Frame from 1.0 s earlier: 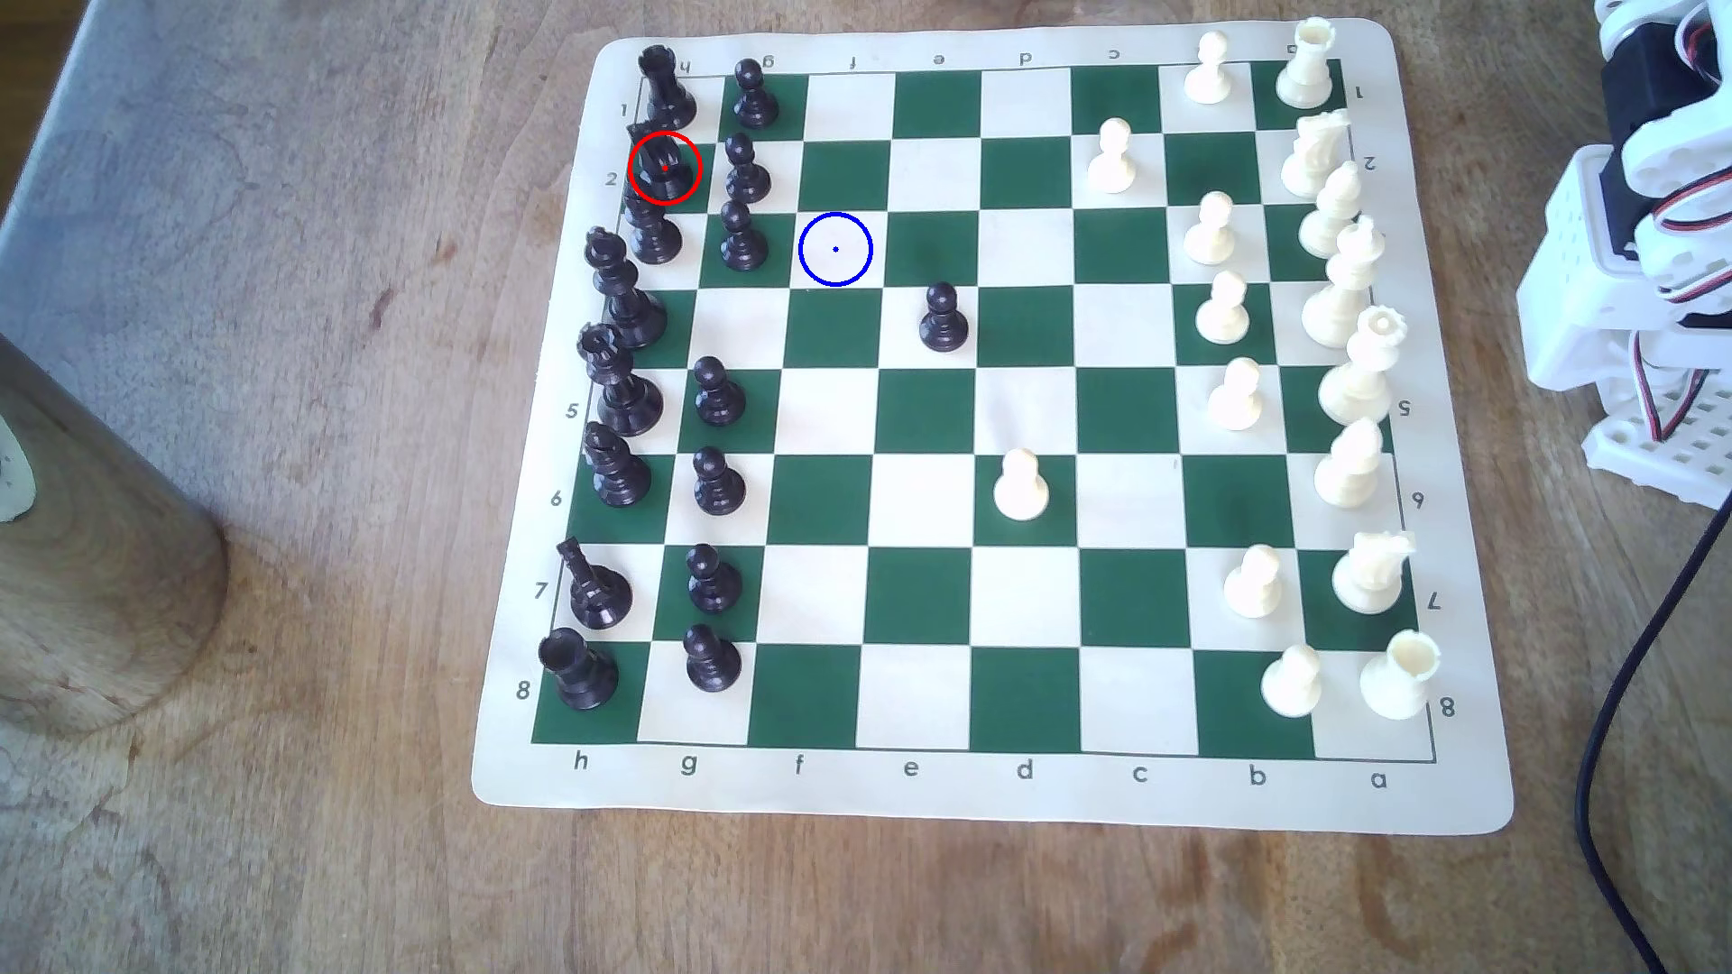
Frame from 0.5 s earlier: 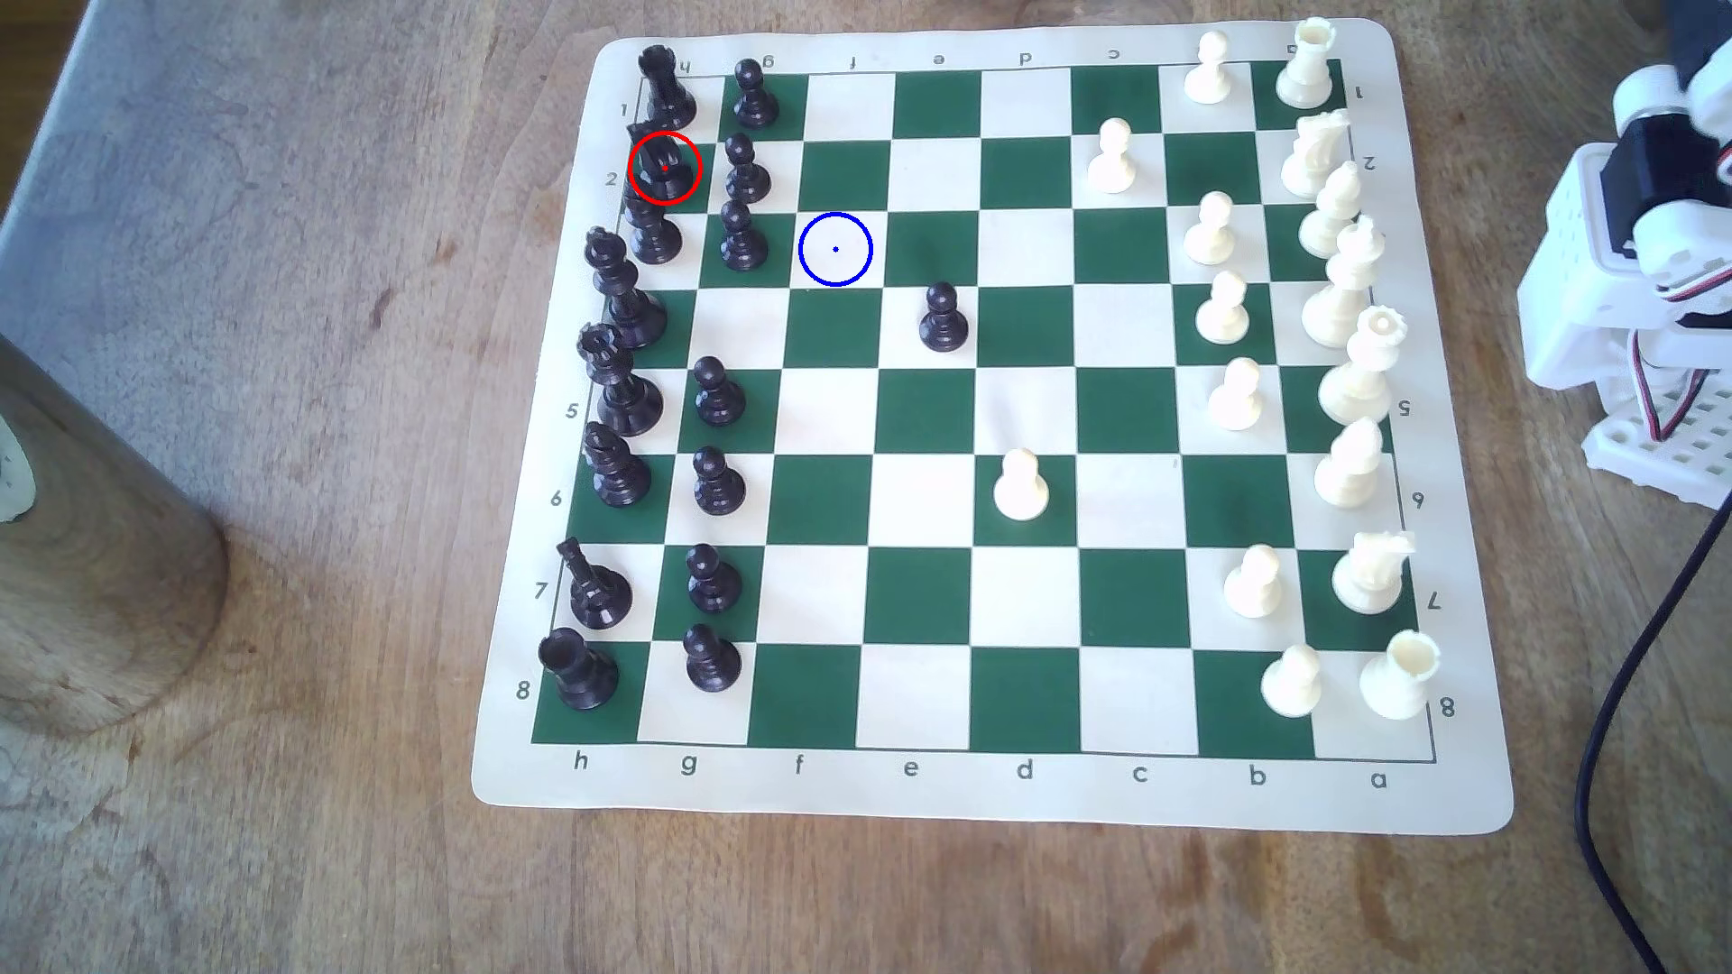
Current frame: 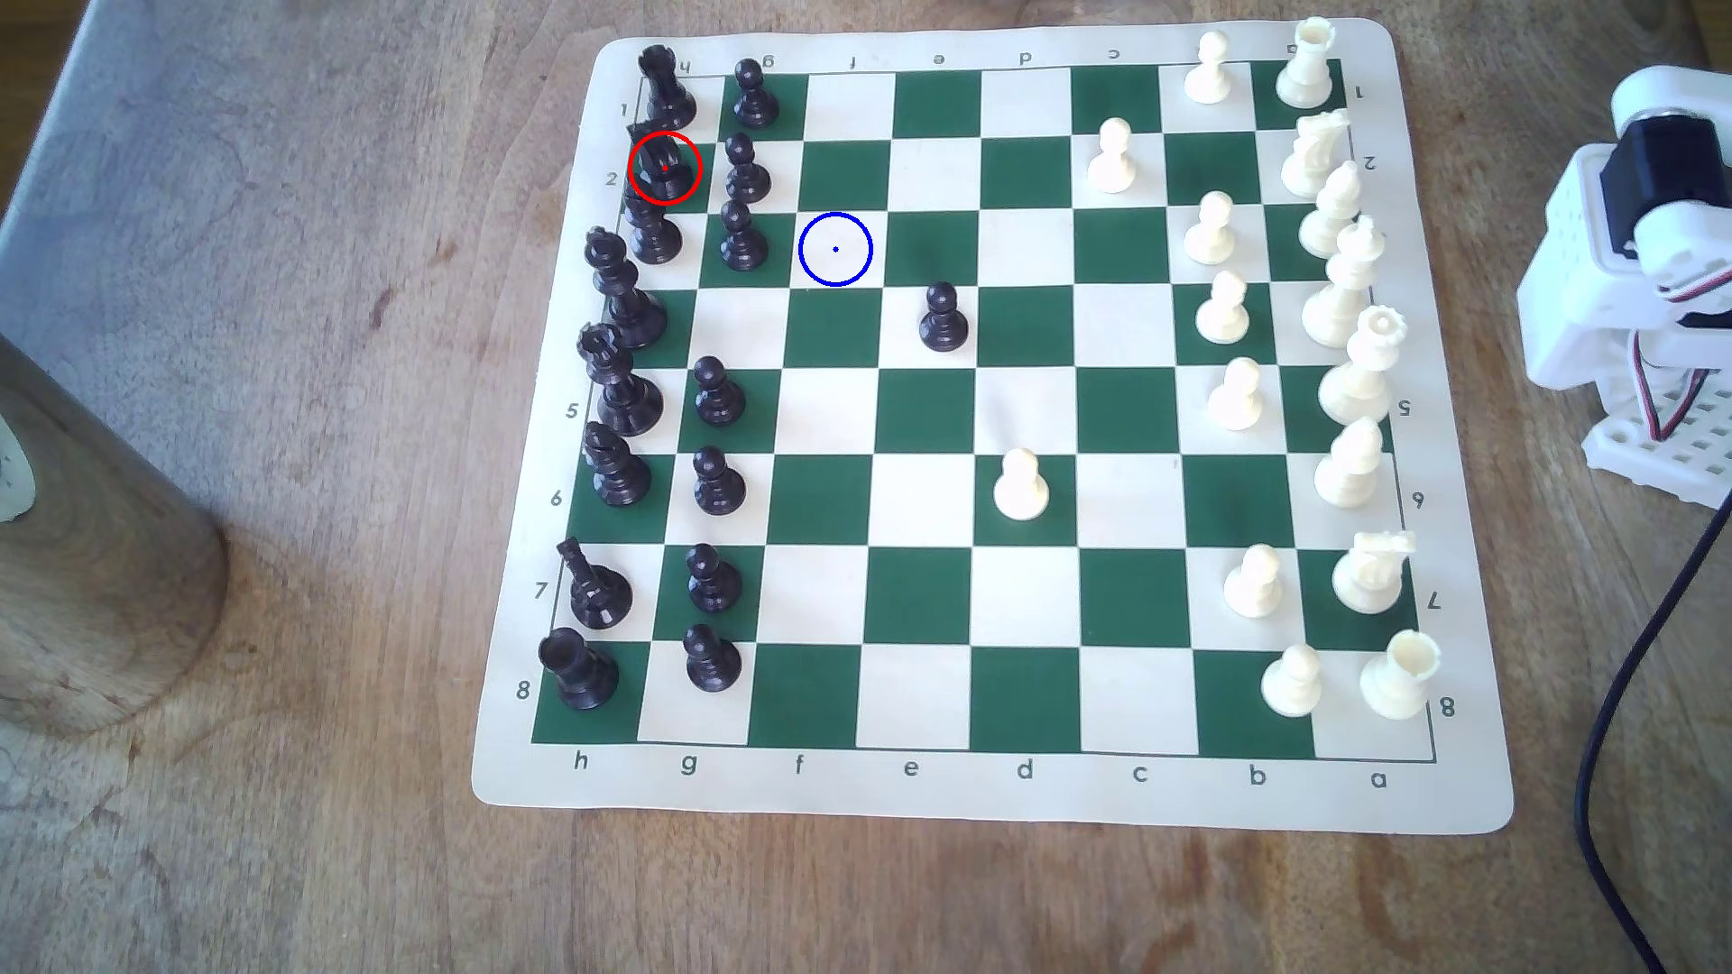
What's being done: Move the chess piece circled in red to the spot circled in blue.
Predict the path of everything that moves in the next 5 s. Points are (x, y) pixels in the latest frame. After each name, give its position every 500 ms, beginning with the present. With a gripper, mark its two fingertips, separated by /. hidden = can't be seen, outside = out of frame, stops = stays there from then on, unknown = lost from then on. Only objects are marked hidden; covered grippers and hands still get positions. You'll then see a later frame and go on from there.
gripper: outside (1159, 40)/(1159, 39) (934, 104)/(933, 104) (708, 68)/(707, 54) (691, 124)/(691, 109) (677, 130)/(677, 104) (663, 139)/(668, 105) (667, 142)/(673, 105) (648, 142)/(655, 105) (645, 150)/(649, 127) (657, 174)/(658, 166)

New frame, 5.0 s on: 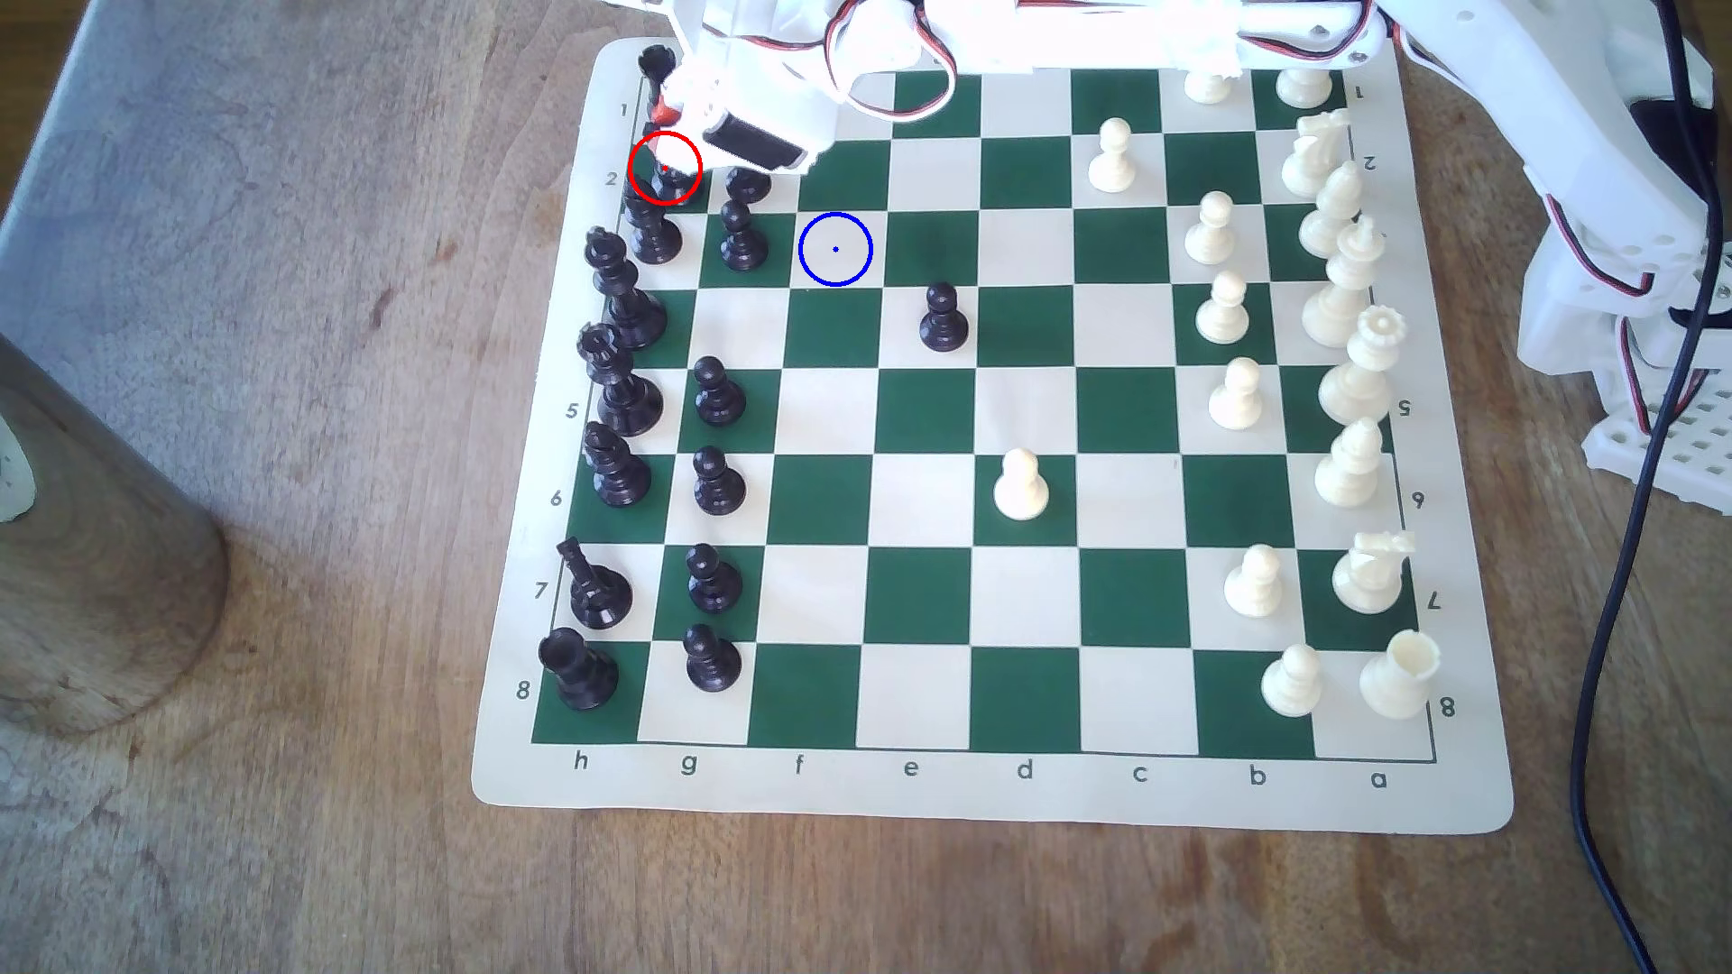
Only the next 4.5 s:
black knight chess piece: (666, 168) (652, 152) (724, 121) (795, 90) (827, 156) (846, 223) (842, 236) stops
gripper: (657, 174)/(658, 166) (625, 144)/(627, 136) (604, 6)/outside (770, 40)/(772, 31) (813, 144)/(814, 135) (821, 214)/(822, 206) (802, 225)/(803, 217) (800, 215)/(801, 207) (802, 224)/(805, 197) (844, 243)/(849, 198)

